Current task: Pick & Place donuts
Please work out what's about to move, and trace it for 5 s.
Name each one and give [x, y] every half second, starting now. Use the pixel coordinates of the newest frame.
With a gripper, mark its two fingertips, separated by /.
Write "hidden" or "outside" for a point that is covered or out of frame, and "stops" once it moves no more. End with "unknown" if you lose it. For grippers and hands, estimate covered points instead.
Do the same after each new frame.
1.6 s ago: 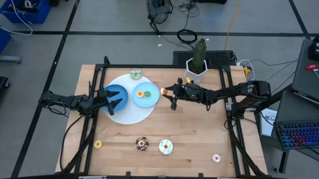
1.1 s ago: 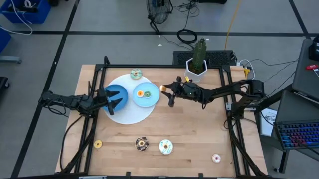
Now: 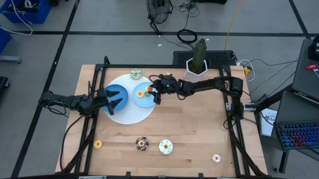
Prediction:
small orange donut: [149, 89] [150, 93] [151, 96] [151, 98] [151, 100] stops
robot's right gripper: [147, 91]/[149, 87] [150, 94]/[151, 90] [150, 99]/[151, 94] [151, 100]/[152, 95] [151, 103]/[153, 95] [169, 116]/[170, 107] [191, 134]/[197, 127] [205, 153]/[214, 148] [211, 160]/[220, 157] [212, 160]/[221, 157] [213, 158]/[219, 156]

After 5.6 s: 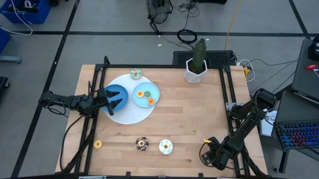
small pink donut: hidden hidden [175, 130] [166, 114] [165, 101] [163, 93] [161, 100] [159, 92] [152, 83] [141, 63] [144, 72]
robot's right gripper: [206, 155]/[210, 153] [188, 148]/[191, 144] [175, 135]/[176, 130] [164, 115]/[165, 110] [161, 97]/[162, 92] [160, 96]/[161, 91] [159, 103]/[158, 98] [156, 94]/[157, 89] [149, 84]/[150, 79] [139, 65]/[141, 60] [140, 67]/[142, 61]

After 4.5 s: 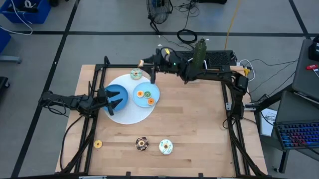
small pink donut: [141, 63] [144, 72] [149, 81] [157, 91] [153, 95] stops
robot's right gripper: [139, 65]/[141, 60] [140, 67]/[142, 61] [148, 88]/[149, 84] [153, 93]/[154, 89] [150, 97]/[151, 93] [153, 95]/[154, 91] [154, 96]/[155, 91] [153, 96]/[155, 88] [159, 92]/[160, 84] [173, 91]/[174, 83] [188, 95]/[190, 87]

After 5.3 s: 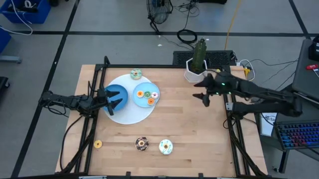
robot's left gripper: [120, 92]/[123, 99] [120, 92]/[123, 98] [120, 92]/[123, 98] [120, 92]/[123, 99] [125, 107]/[126, 113] [112, 132]/[114, 138] [95, 145]/[96, 152] [102, 142]/[103, 150] [113, 137]/[114, 145] [126, 125]/[126, 133] [135, 114]/[136, 121]
robot's right gripper: [192, 94]/[194, 86] [201, 85]/[205, 78] [201, 87]/[205, 80] [199, 91]/[203, 84] stops

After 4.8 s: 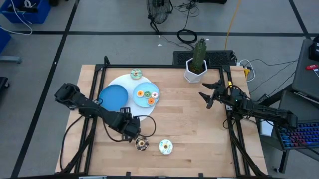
small yellow donut: hidden [154, 109] [171, 103] [169, 103] [167, 97] [167, 91] stops
robot's left gripper: [130, 118]/[130, 126] [154, 109]/[154, 117] [172, 104]/[170, 113] [169, 102]/[165, 110] [166, 99]/[163, 107] [169, 90]/[167, 98] [167, 90]/[166, 98] [168, 90]/[167, 98] [169, 91]/[168, 99] [168, 89]/[167, 97] [167, 88]/[166, 97]
robot's right gripper: [198, 92]/[202, 85] [198, 92]/[202, 85] [198, 92]/[202, 85] [199, 90]/[202, 84] [196, 88]/[199, 83] [173, 94]/[176, 86] [167, 92]/[170, 83] [165, 94]/[168, 85] [166, 92]/[167, 86] [166, 89]/[167, 89] [168, 91]/[168, 91]

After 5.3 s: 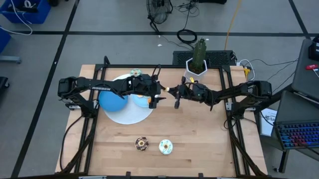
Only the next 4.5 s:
robot's left gripper: [166, 88]/[166, 96] [160, 81]/[161, 89] [160, 82]/[160, 91] [163, 85]/[163, 93] [165, 86]/[166, 95] [169, 85]/[169, 94] [170, 85]/[170, 94] [170, 90]/[170, 90] [164, 88]/[164, 88] [159, 91]/[159, 91]

